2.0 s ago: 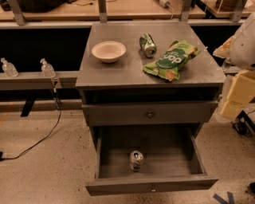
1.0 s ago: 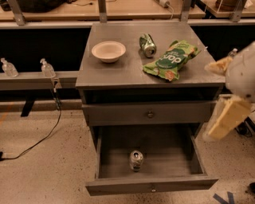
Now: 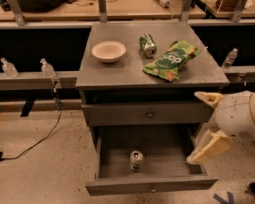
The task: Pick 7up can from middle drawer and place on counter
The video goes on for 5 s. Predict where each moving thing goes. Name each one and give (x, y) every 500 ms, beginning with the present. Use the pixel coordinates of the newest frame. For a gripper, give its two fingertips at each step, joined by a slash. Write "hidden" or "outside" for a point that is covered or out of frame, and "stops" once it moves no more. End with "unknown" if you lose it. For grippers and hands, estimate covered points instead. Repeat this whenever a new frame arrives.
robot gripper with yellow fingers: (195, 94)/(188, 161) (177, 99)/(169, 162) (151, 114)/(137, 169) (134, 126)/(118, 174) (129, 130)/(112, 175) (132, 129)/(117, 175) (143, 129)/(130, 173) (149, 132)/(135, 172) (151, 135)/(135, 169) (149, 136)/(133, 168) (144, 138)/(129, 168)

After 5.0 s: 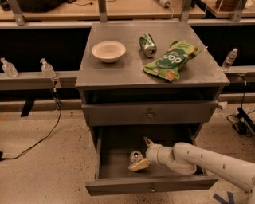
silver 7up can: (136, 161) (136, 160) (135, 157) (135, 153) (135, 147) (135, 140) (135, 133) (134, 126) (135, 117) (134, 106) (133, 90)
robot gripper with yellow fingers: (144, 138)/(129, 168) (140, 141)/(128, 165) (136, 143)/(128, 160) (135, 142)/(129, 155) (134, 136)/(129, 149) (134, 129)/(129, 143) (133, 122)/(128, 138) (133, 112)/(128, 130) (135, 103)/(130, 122) (133, 90)/(130, 109) (131, 74)/(130, 94)

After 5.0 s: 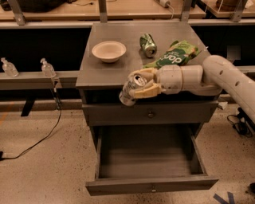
silver 7up can: (133, 90) (132, 78) (132, 66) (130, 62) (126, 62) (124, 64) (124, 65) (123, 64) stops
robot gripper with yellow fingers: (131, 74)/(130, 94) (131, 62)/(130, 81) (131, 49)/(129, 68) (129, 47)/(126, 64) (124, 47)/(120, 62) (121, 50)/(118, 64) (120, 51)/(116, 65) (119, 48)/(117, 68) (118, 46)/(118, 71) (116, 37)/(119, 66) (113, 27)/(120, 61)

